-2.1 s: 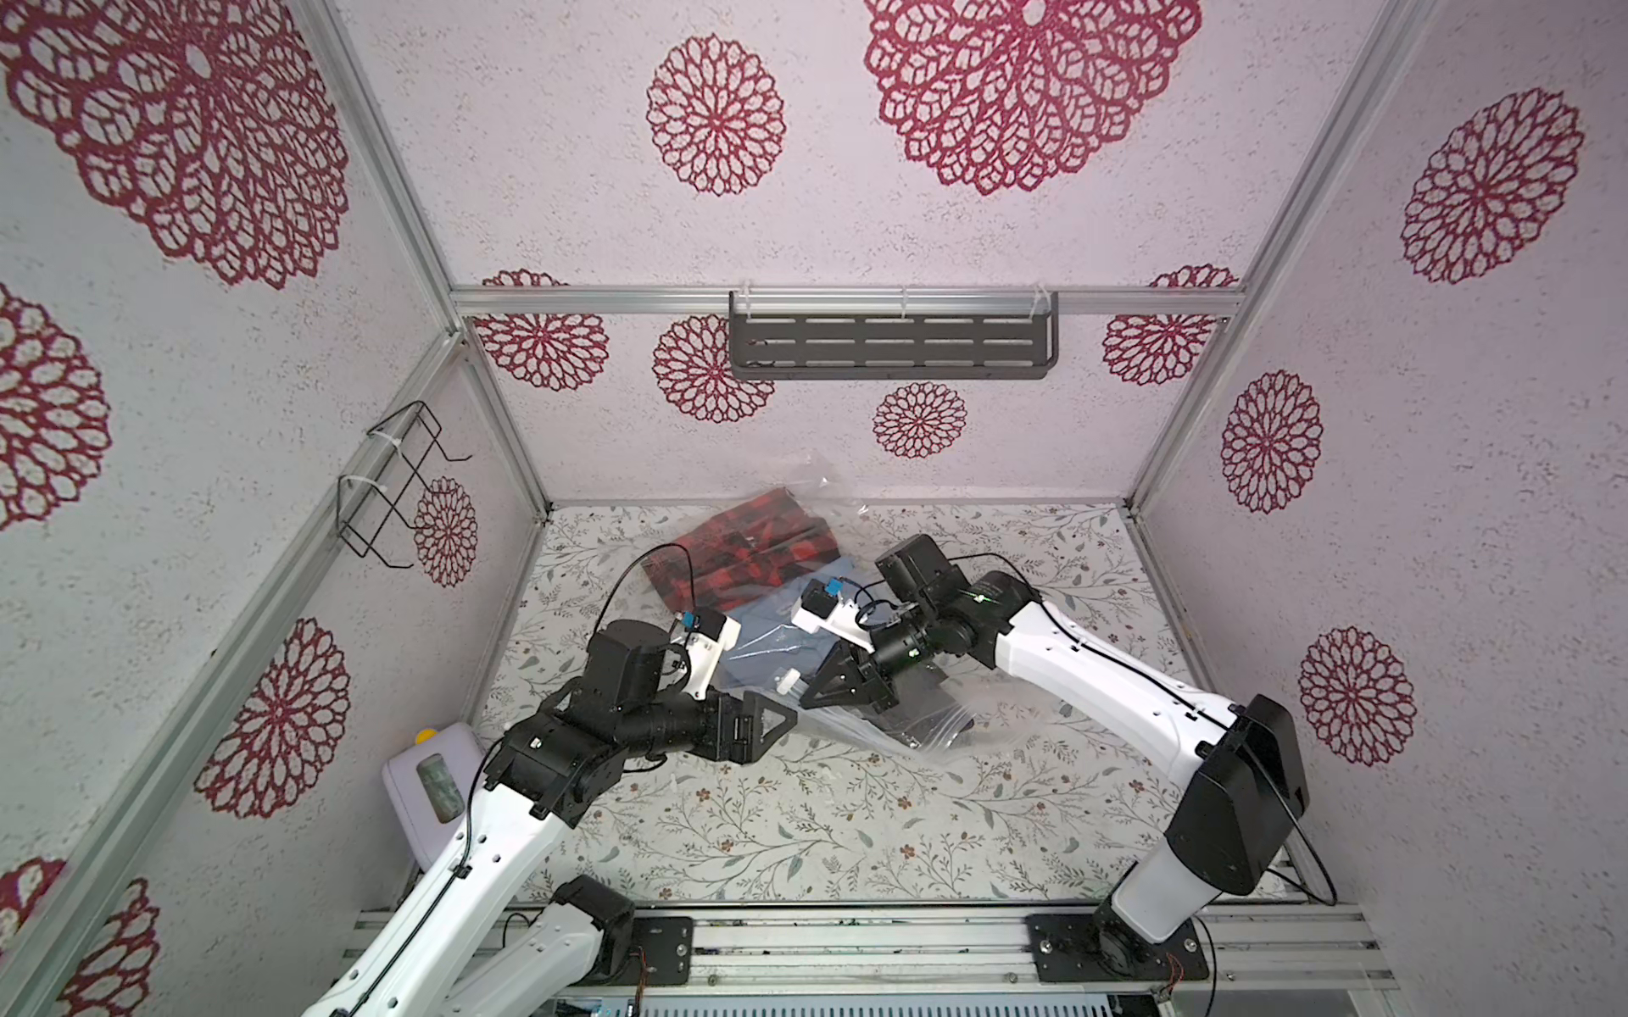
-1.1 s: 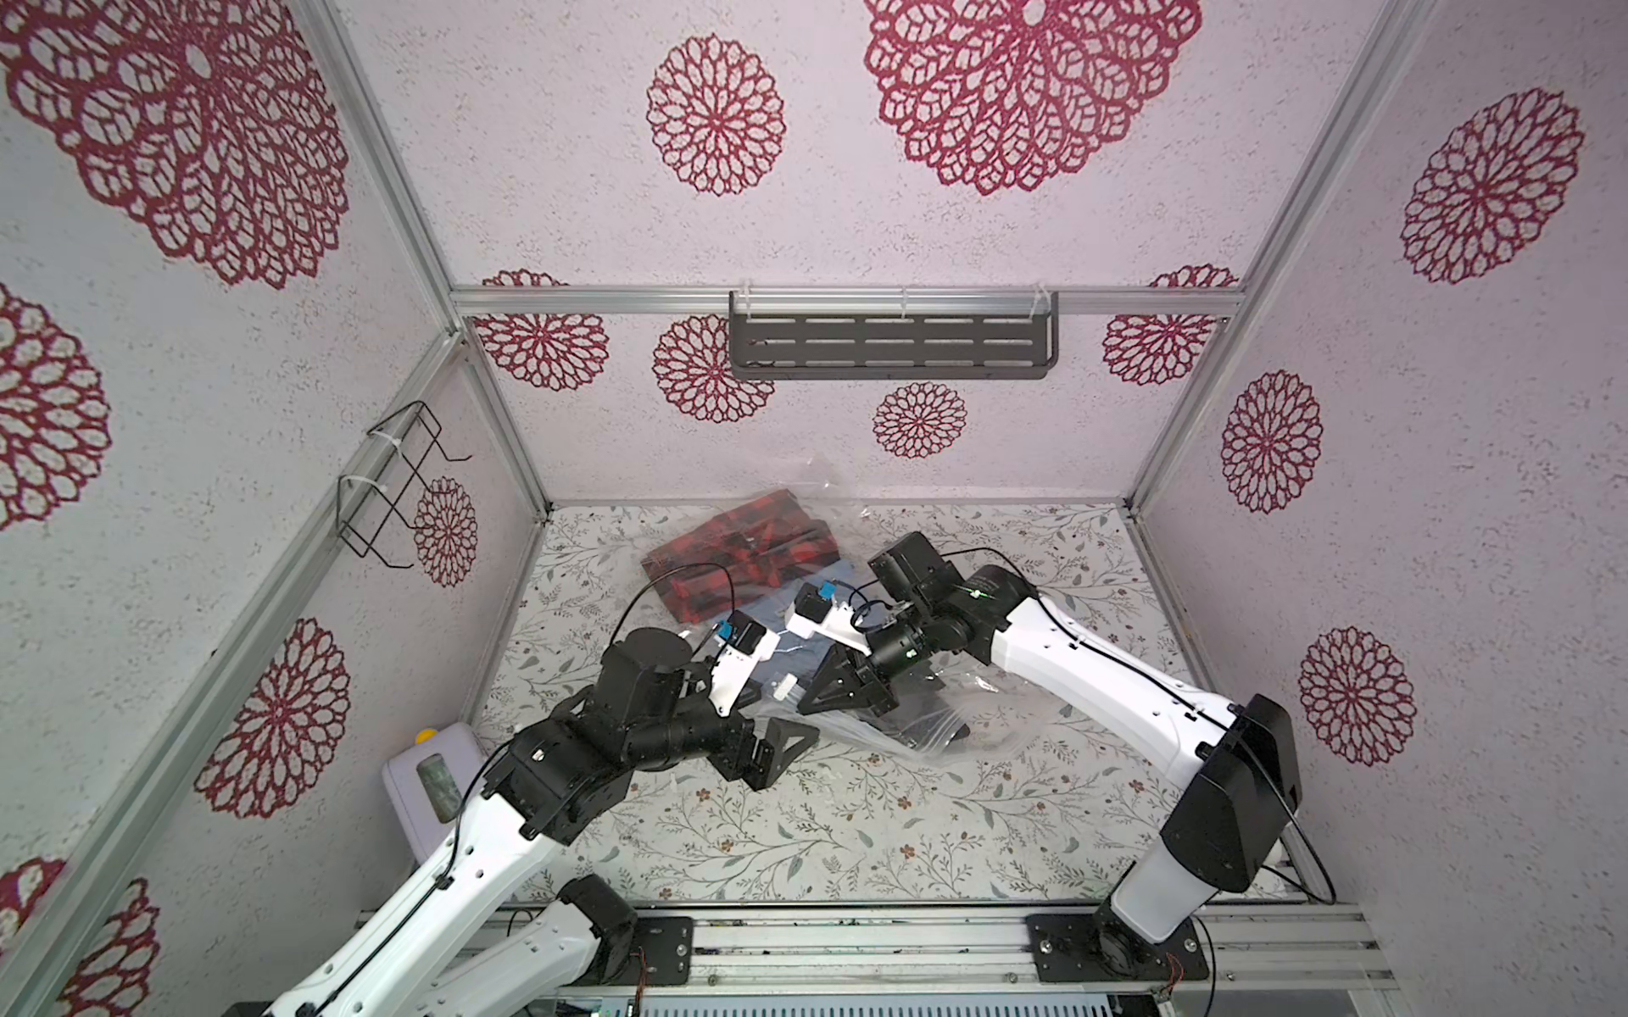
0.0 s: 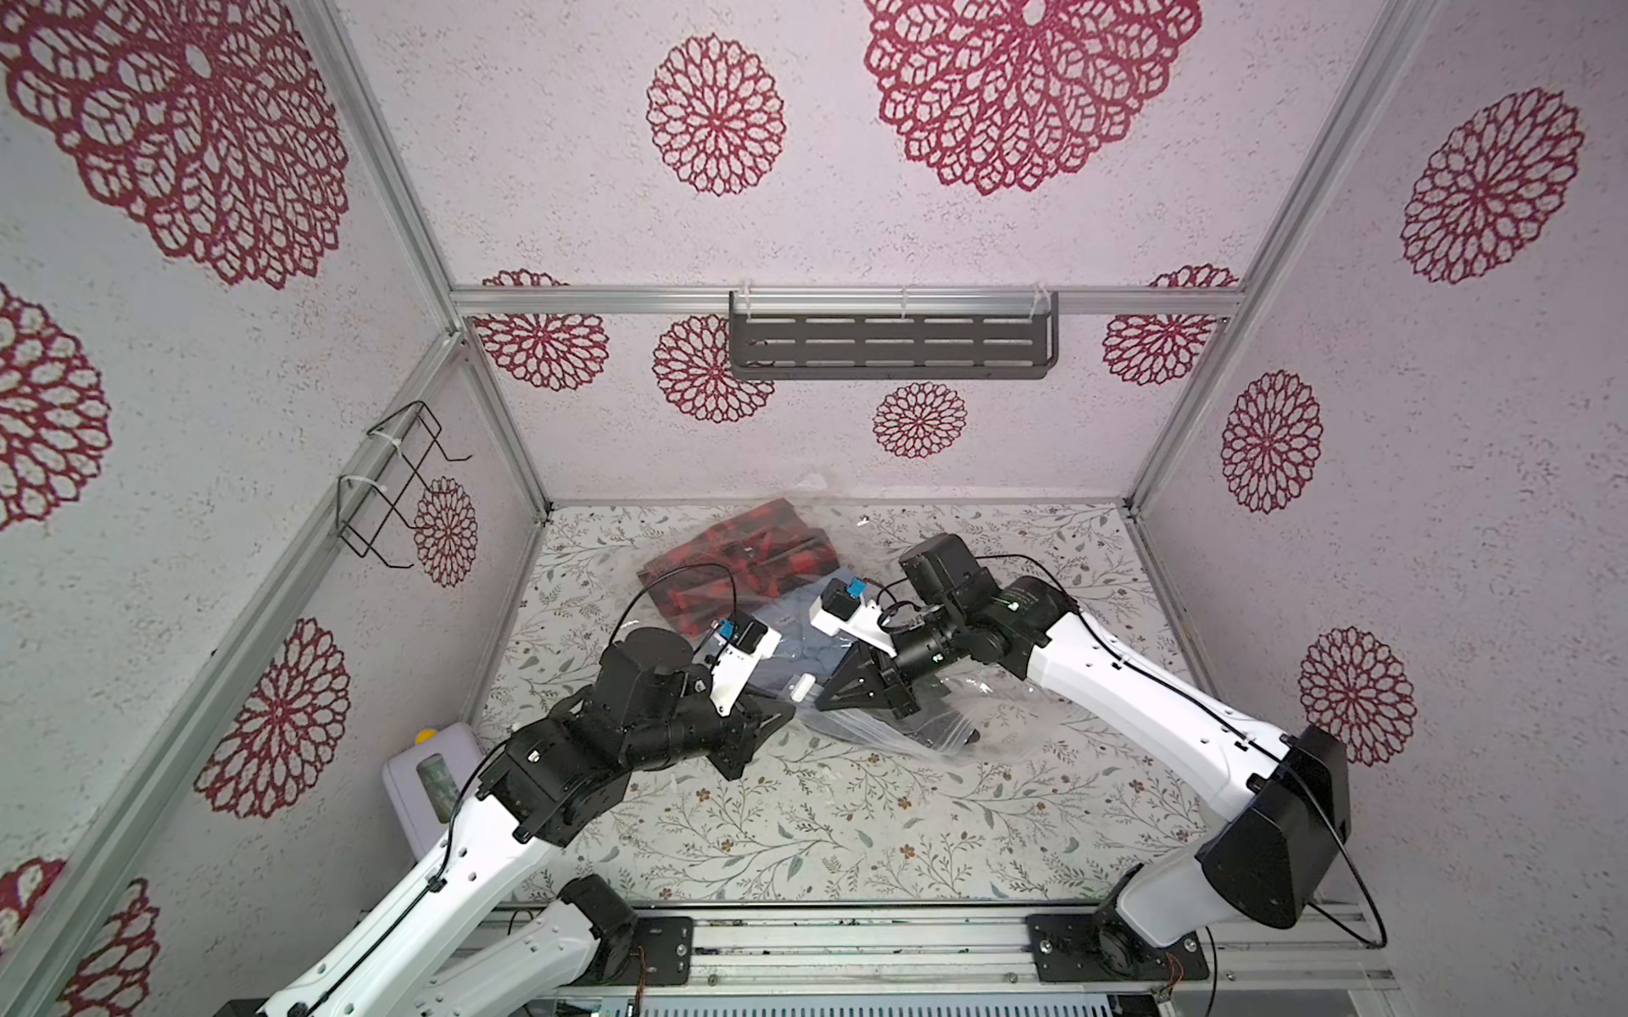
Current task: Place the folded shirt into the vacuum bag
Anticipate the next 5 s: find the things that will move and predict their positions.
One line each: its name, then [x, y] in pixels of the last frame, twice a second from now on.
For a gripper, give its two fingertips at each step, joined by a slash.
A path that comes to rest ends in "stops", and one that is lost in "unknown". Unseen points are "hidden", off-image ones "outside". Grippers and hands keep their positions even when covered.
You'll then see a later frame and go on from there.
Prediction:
clear plastic vacuum bag: [824, 633] [824, 641] [824, 643] [824, 644] [824, 645] [824, 646] [824, 648] [824, 655] [824, 662] stops
dark gray folded shirt: [890, 699] [888, 709] [888, 712] [887, 713] [886, 714] [885, 714] [884, 718] [879, 730] [874, 739] stops
robot's left gripper: [788, 708]/[796, 716] [785, 710]/[786, 712] [783, 714]/[784, 715] [780, 712]/[781, 713] [781, 712]/[782, 712] [783, 713]/[784, 713] [775, 703]/[776, 704] stops
robot's right gripper: [818, 702]/[818, 701] [813, 704]/[811, 686] [800, 703]/[794, 677] [794, 706]/[790, 690] stops

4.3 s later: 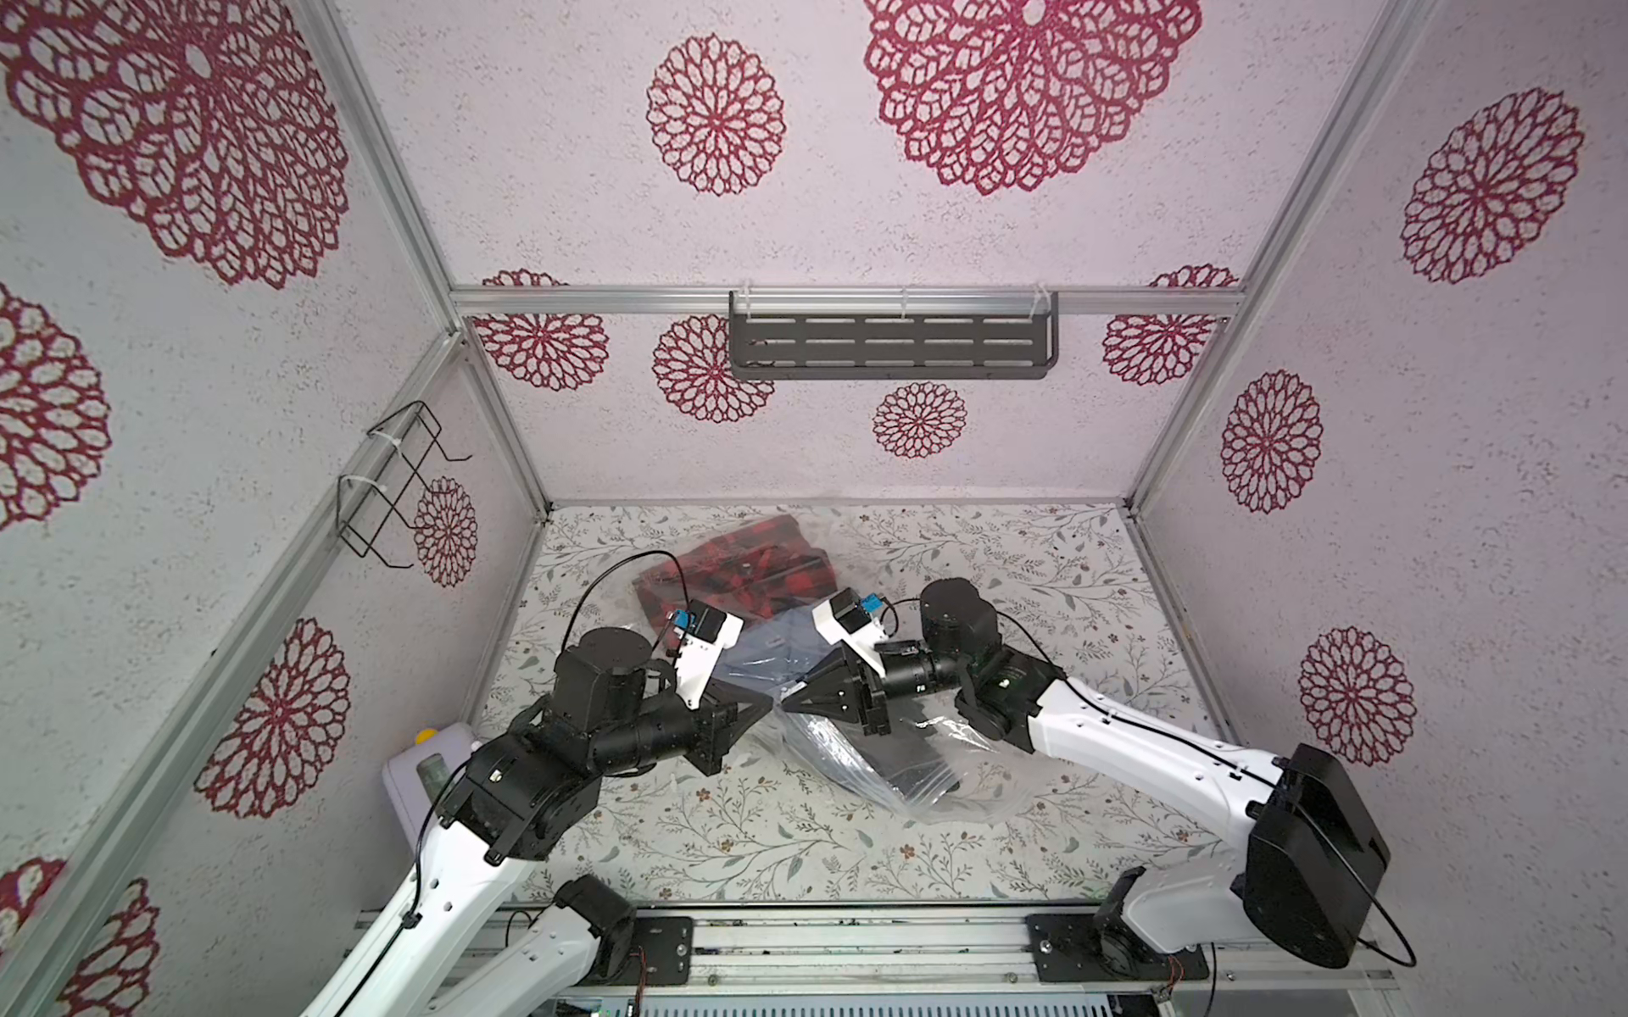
robot's left gripper: [766, 699]/[768, 699] [766, 695]/[767, 696] [741, 672]/[766, 684] [732, 690]/[772, 707] [763, 707]/[785, 716] [770, 722]/[790, 731] [780, 724]/[781, 725] [761, 712]/[762, 712] [752, 693]/[753, 693] [733, 681]/[734, 681] [712, 673]/[713, 673]
robot's right gripper: [786, 702]/[785, 696] [788, 701]/[787, 696] [790, 715]/[790, 710] [785, 725]/[785, 720] [783, 737]/[783, 732] [781, 734]/[780, 730] [780, 732]/[779, 728] [766, 725]/[766, 721] [772, 714]/[772, 710] [785, 722]/[785, 717] [793, 719]/[794, 714]

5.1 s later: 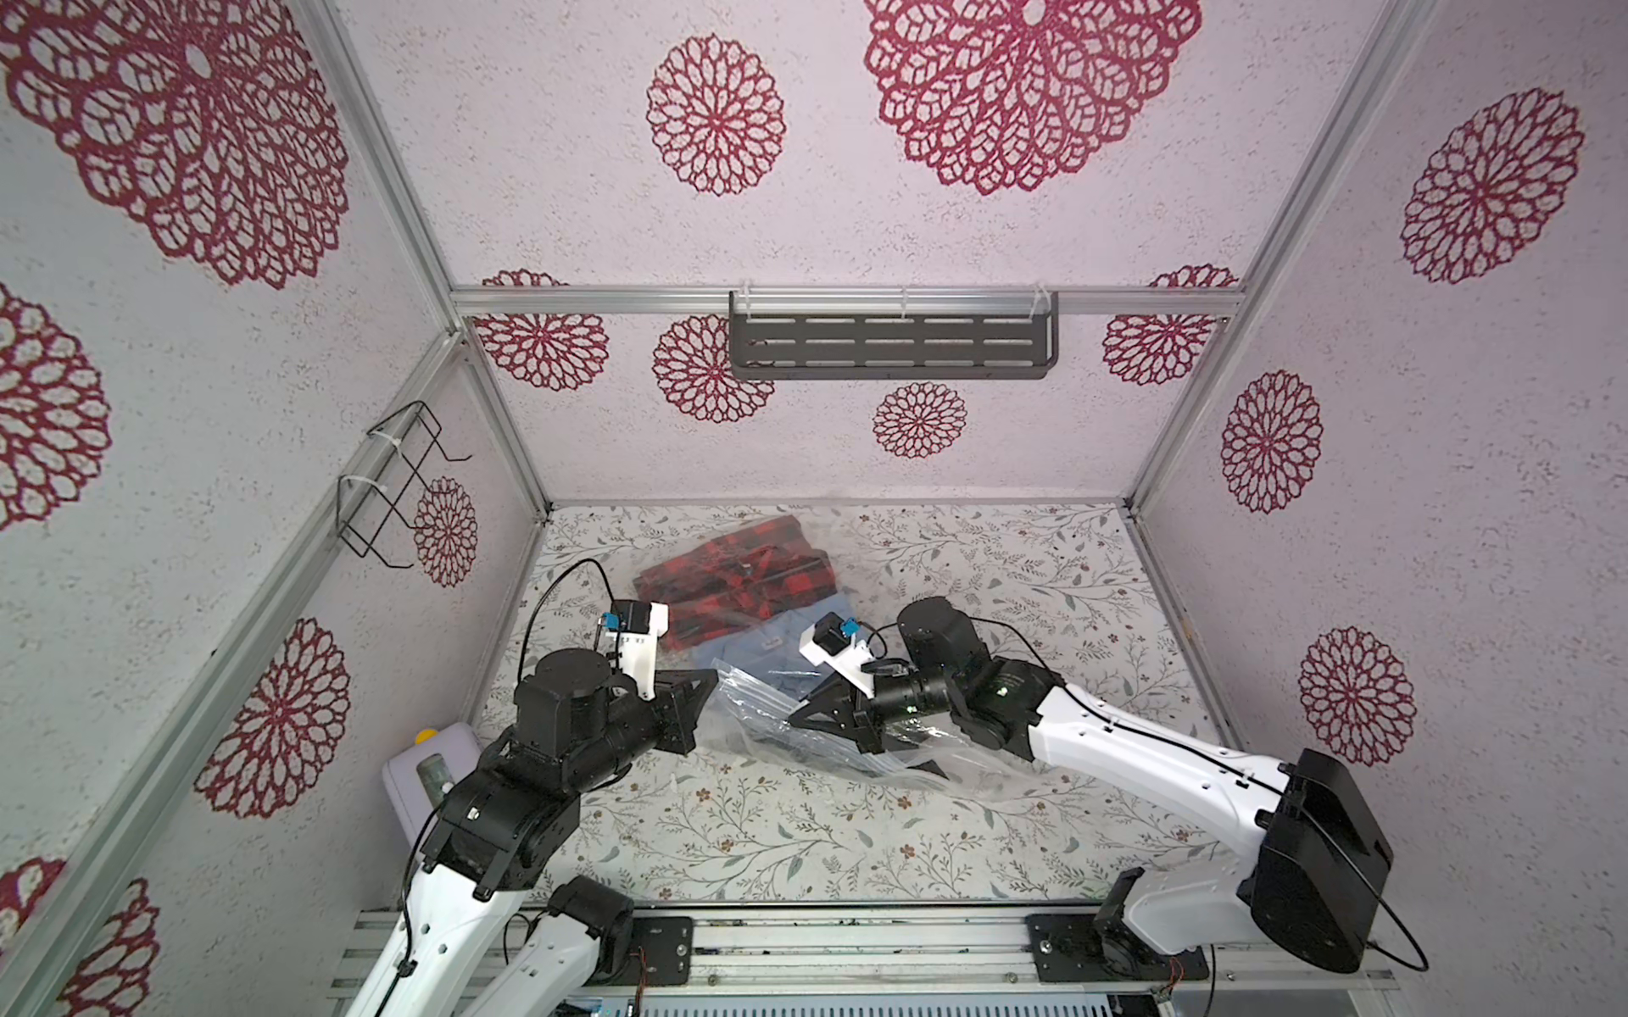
clear plastic vacuum bag: [806, 659] [802, 659] [798, 659] [794, 658] [790, 656] [785, 654] [780, 653] [775, 647] stops
dark gray folded shirt: [850, 732] [843, 730] [834, 727] [827, 726] [815, 723] [803, 721] [794, 718] [778, 710] [767, 701] stops
robot's left gripper: [710, 673]/[712, 673] [694, 669]/[696, 669] [675, 677]/[676, 677] [665, 674]/[667, 674] [656, 660]/[658, 660] [637, 653]/[639, 653] [636, 636]/[637, 635] [624, 598]/[626, 598] [602, 590]/[603, 590] [578, 590]/[579, 590] [571, 589]/[573, 588]
robot's right gripper: [794, 720]/[795, 715] [800, 718]/[801, 713] [801, 725]/[802, 720] [803, 725]/[804, 720] [808, 722]/[809, 716] [819, 723]/[821, 718] [826, 718]/[828, 713] [808, 693]/[810, 688] [797, 677]/[800, 673] [804, 684]/[807, 680] [822, 683]/[825, 679]

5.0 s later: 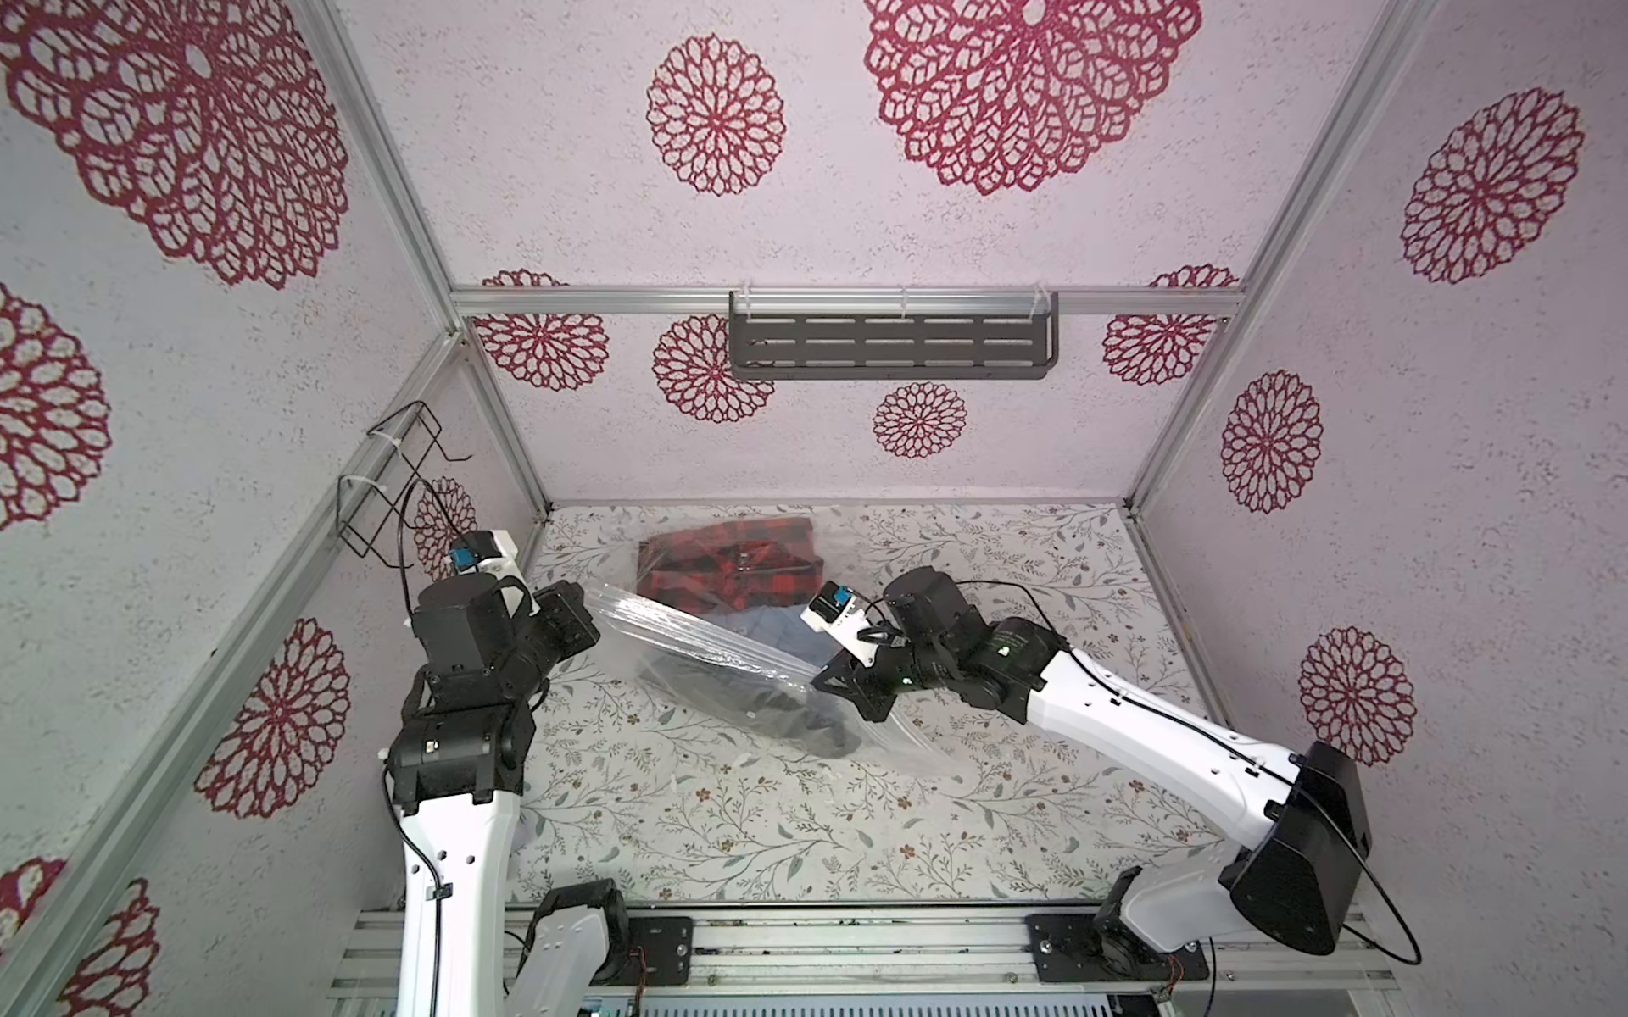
dark gray folded shirt: [758, 697] [791, 722] [791, 722] [804, 704] [804, 702] [804, 702] [803, 701] [800, 698] [785, 683] [772, 676] [758, 674]
robot's left gripper: [572, 589]/[573, 588] [503, 557]/[505, 556] [568, 594]/[631, 578] [704, 653]/[766, 680] [729, 652]/[787, 695] [723, 622]/[782, 674] [746, 652]/[797, 701] [774, 673]/[776, 674] [744, 655]/[746, 657] [731, 639]/[733, 640] [702, 629]/[704, 630]
robot's right gripper: [821, 683]/[824, 679] [872, 716]/[875, 712] [872, 712]/[875, 708] [852, 679]/[855, 675] [849, 679]/[851, 675] [847, 681]/[849, 676] [846, 682]/[849, 678] [842, 677]/[844, 673] [820, 661]/[823, 657] [830, 652]/[833, 647] [842, 648]/[845, 643]

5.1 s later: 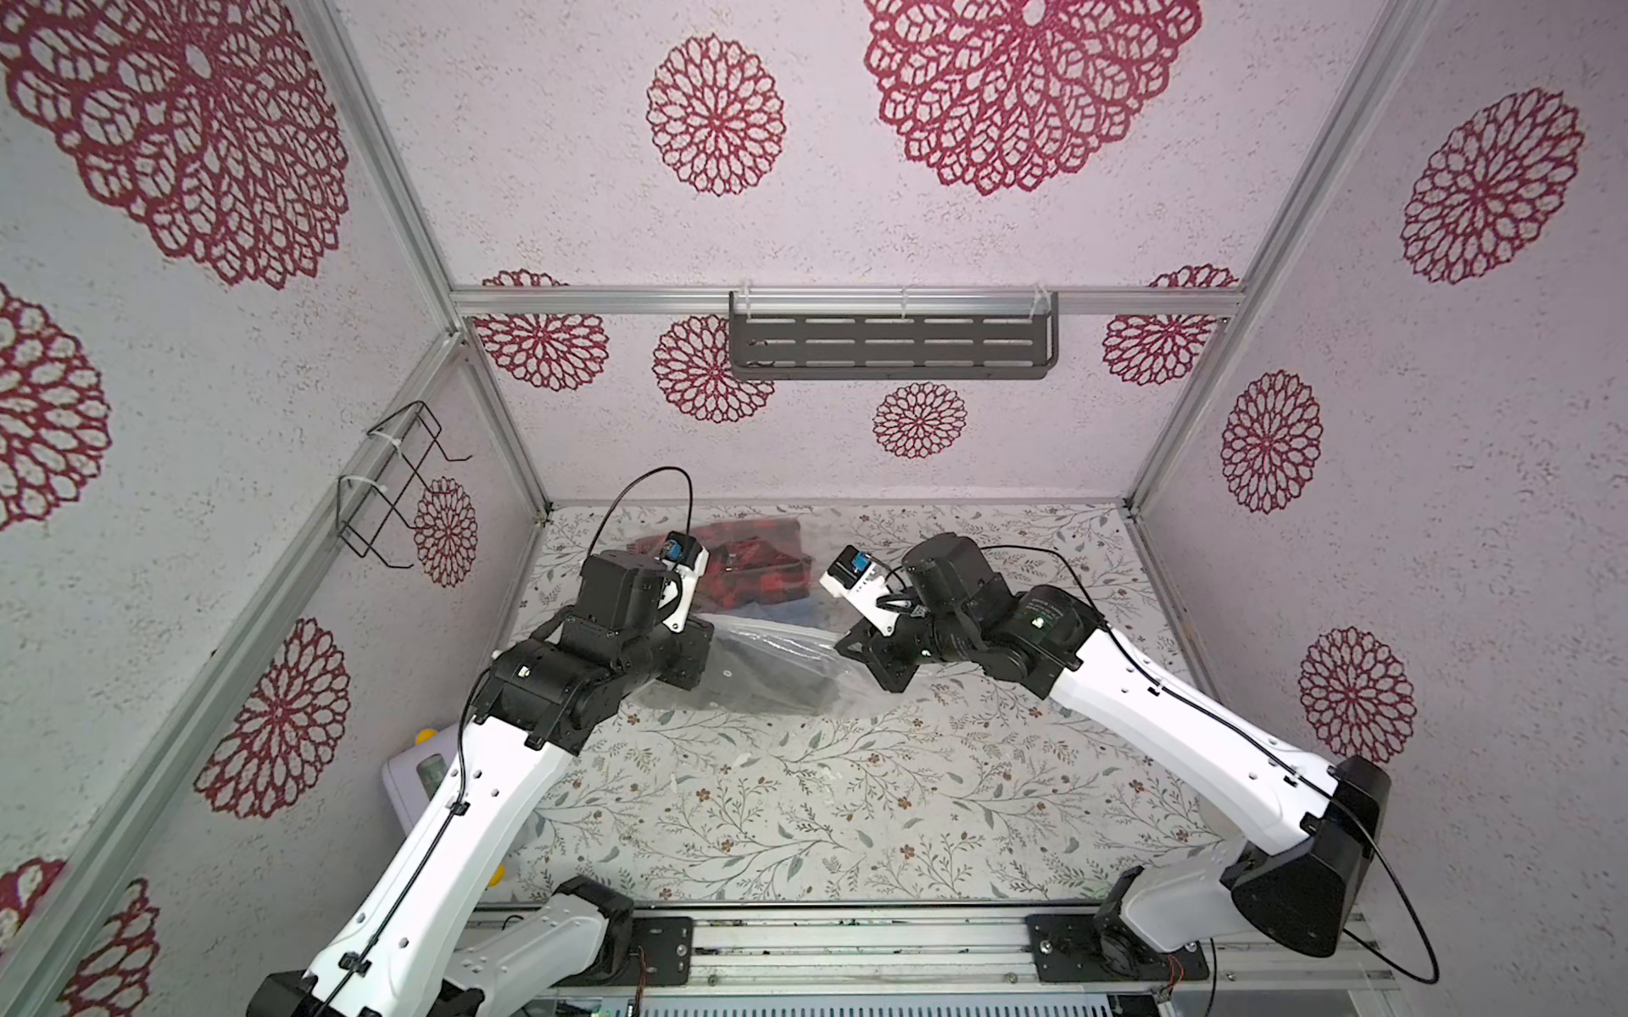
clear plastic vacuum bag: [758, 620] [755, 623] [753, 623] [753, 623] [752, 623] [750, 621] [756, 616] [786, 618] [827, 585] [862, 628] [862, 628]
light blue folded shirt: [748, 633] [740, 636] [738, 636] [738, 636] [738, 636] [738, 635] [740, 633] [754, 632] [811, 619] [842, 603] [842, 603]
dark gray folded shirt: [756, 674] [746, 674] [743, 676] [743, 676] [743, 676] [743, 672] [759, 660] [827, 642] [906, 589] [946, 643] [946, 643]
robot's left gripper: [693, 626]/[695, 627] [683, 625]/[685, 626] [684, 628]/[686, 628] [685, 627]/[687, 628] [683, 627]/[686, 627] [688, 629]/[690, 629] [698, 624]/[701, 625] [801, 591]/[803, 591] [914, 529]/[916, 529] [912, 504]/[972, 507] [721, 561]/[788, 559]
robot's right gripper: [845, 648]/[849, 644] [867, 659]/[871, 654] [885, 664]/[889, 660] [890, 667]/[894, 662] [892, 667]/[896, 663] [892, 663]/[898, 657] [920, 620]/[975, 596] [973, 592]/[1037, 582] [1009, 589]/[1073, 585] [1020, 600]/[1082, 595] [992, 656]/[1047, 652]

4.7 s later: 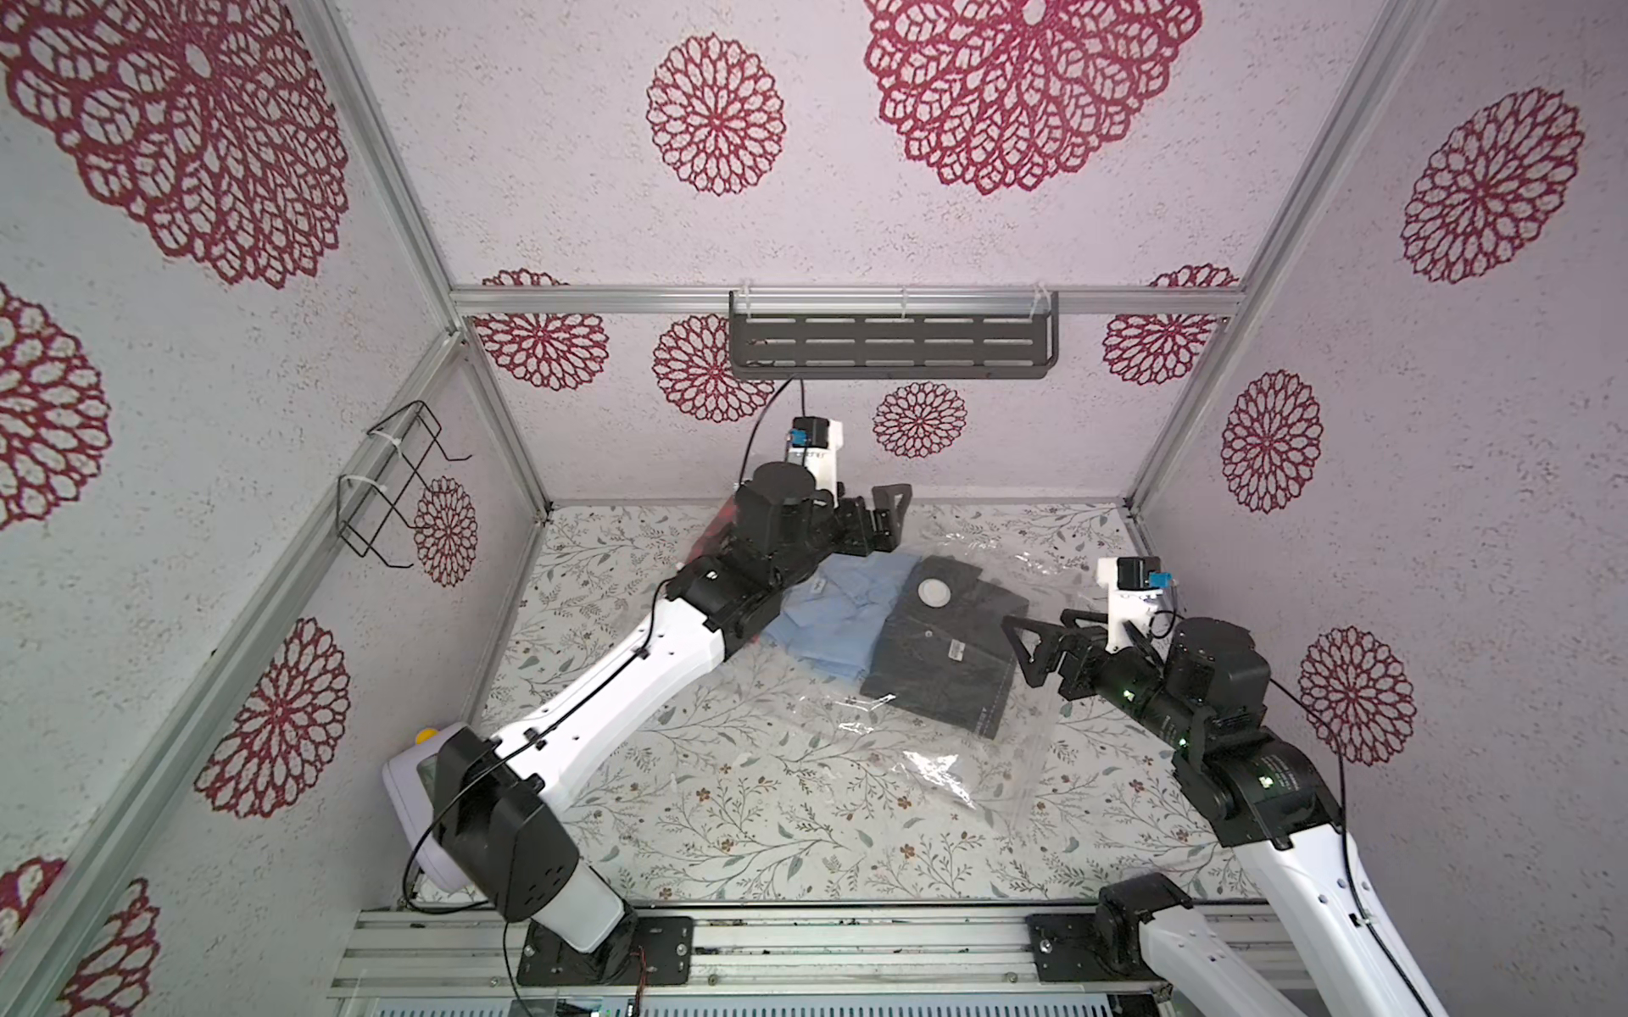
robot's left gripper: [844, 488]/[909, 491] [645, 604]/[716, 594] [567, 638]/[640, 616] [526, 682]/[590, 649] [556, 657]/[619, 638] [576, 641]/[637, 630] [564, 627]/[626, 613] stops
robot's right gripper: [1005, 619]/[1062, 614] [1001, 654]/[1059, 652] [1049, 643]/[1117, 654] [1072, 668]/[1138, 687] [1060, 656]/[1126, 668] [1044, 626]/[1111, 632] [1025, 667]/[1090, 660] [1030, 658]/[1097, 653] [1054, 664]/[1122, 672] stops

